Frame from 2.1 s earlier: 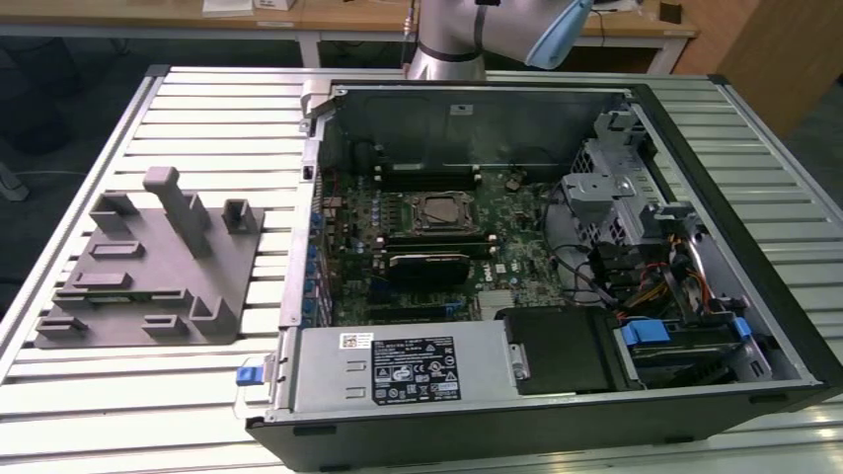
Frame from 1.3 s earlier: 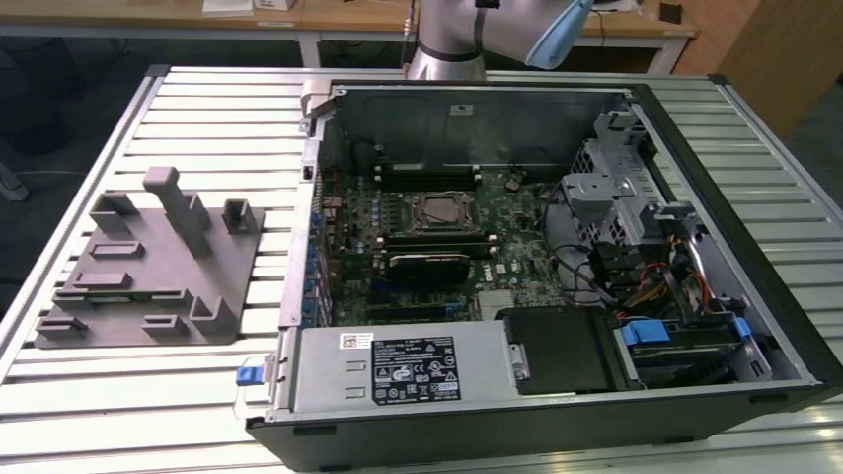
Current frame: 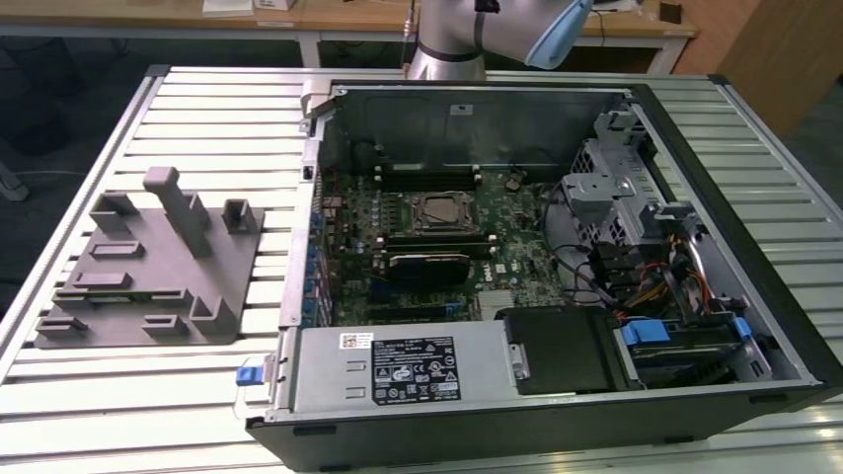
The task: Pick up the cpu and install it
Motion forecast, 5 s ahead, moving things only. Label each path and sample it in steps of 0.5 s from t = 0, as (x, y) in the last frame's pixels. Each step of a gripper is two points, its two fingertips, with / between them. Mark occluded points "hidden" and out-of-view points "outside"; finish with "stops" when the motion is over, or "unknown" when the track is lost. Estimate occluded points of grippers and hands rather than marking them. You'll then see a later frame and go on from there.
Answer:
gripper: (485, 12)/(484, 12) (485, 13)/(484, 13) (484, 20)/(483, 20) (484, 21)/(483, 21) (482, 21)/(481, 21) (480, 23)/(479, 23) (478, 31)/(477, 31) (477, 33)/(476, 33) (475, 32)/(474, 32) (474, 41)/(473, 41) (472, 49)/(472, 49)

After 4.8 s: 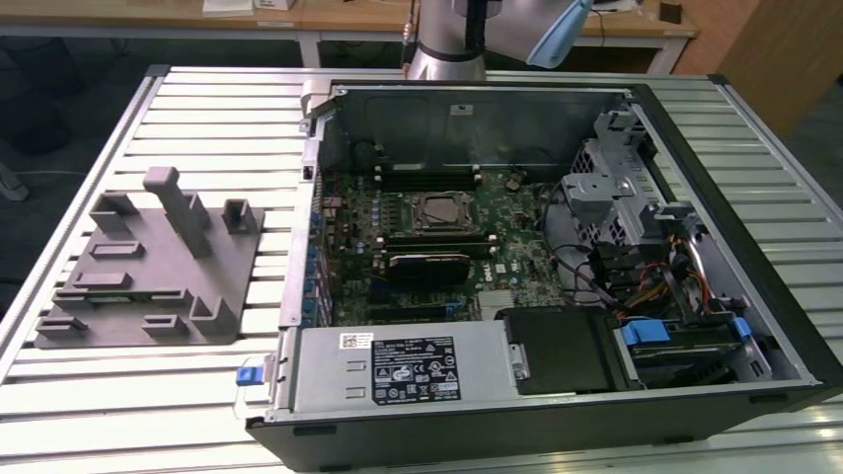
gripper: (473, 47)/(472, 47) (471, 52)/(471, 52) (469, 50)/(469, 50) (467, 49)/(467, 49) (468, 57)/(467, 56) (471, 67)/(470, 66) (474, 77)/(473, 77) (478, 87)/(477, 87) (478, 89)/(477, 89) (477, 94)/(476, 94) (477, 104)/(476, 104)

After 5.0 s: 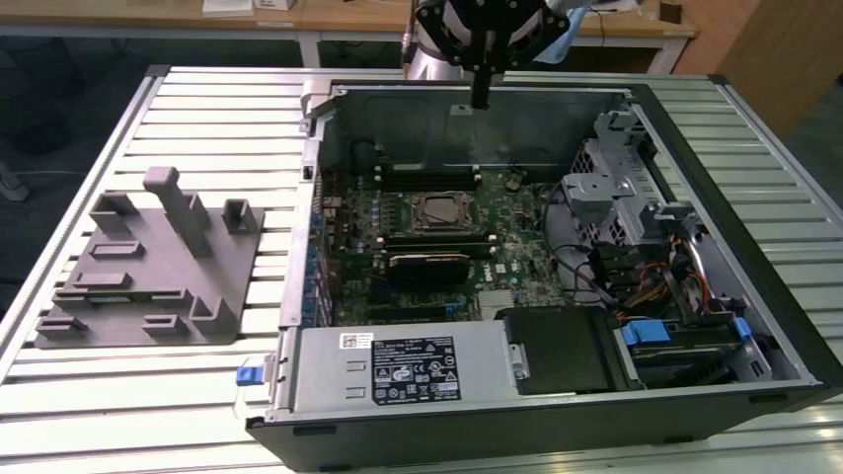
gripper: (477, 104)/(476, 104) (476, 117)/(476, 117) (476, 126)/(475, 126) (475, 135)/(474, 135) (474, 143)/(473, 143) (473, 151)/(472, 151) (471, 159)/(470, 159) (470, 165)/(469, 165) (470, 167)/(469, 167) (469, 171)/(468, 171) (468, 178)/(467, 178)

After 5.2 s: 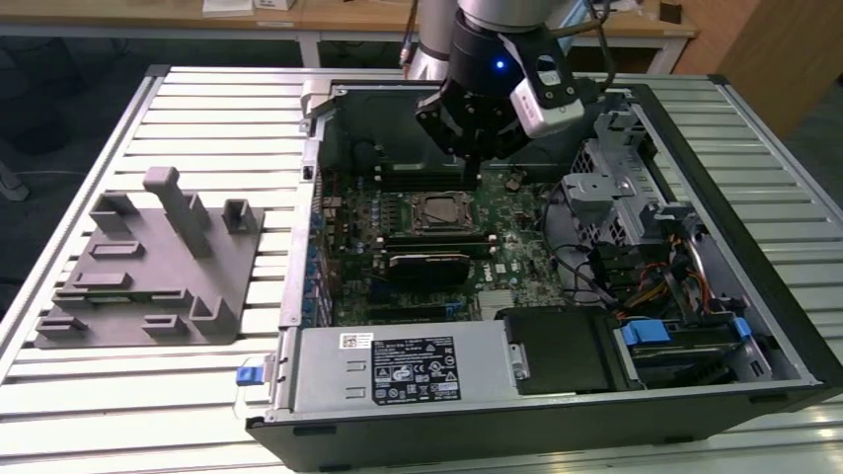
gripper: (467, 180)/(467, 180) (466, 187)/(466, 187) (465, 192)/(464, 192) (463, 189)/(462, 189) (461, 185)/(461, 185) (460, 192)/(459, 192) (459, 193)/(459, 193) (458, 194)/(458, 194) (457, 198)/(457, 198) stops

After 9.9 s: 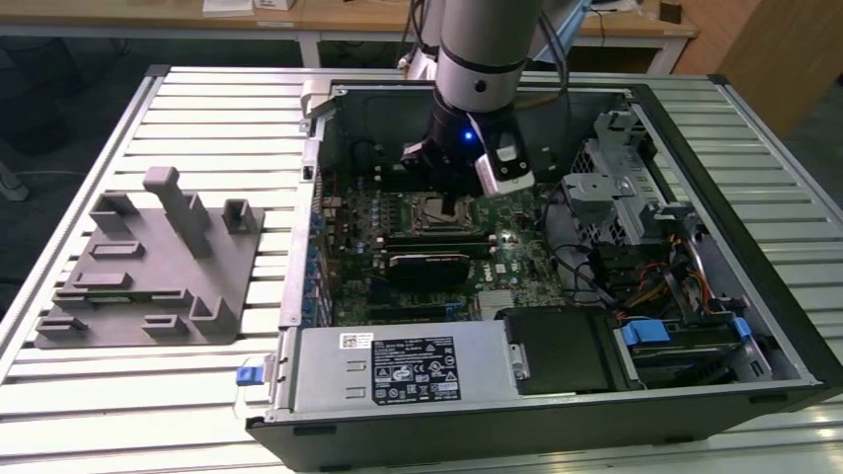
gripper: (447, 209)/(446, 209) (446, 213)/(446, 213) (442, 216)/(441, 216) (436, 219)/(435, 219) (434, 223)/(434, 223) (431, 226)/(431, 226) (428, 231)/(428, 231) (424, 232)/(423, 232) (422, 230)/(422, 230) (419, 232)/(419, 232) (415, 233)/(414, 233)

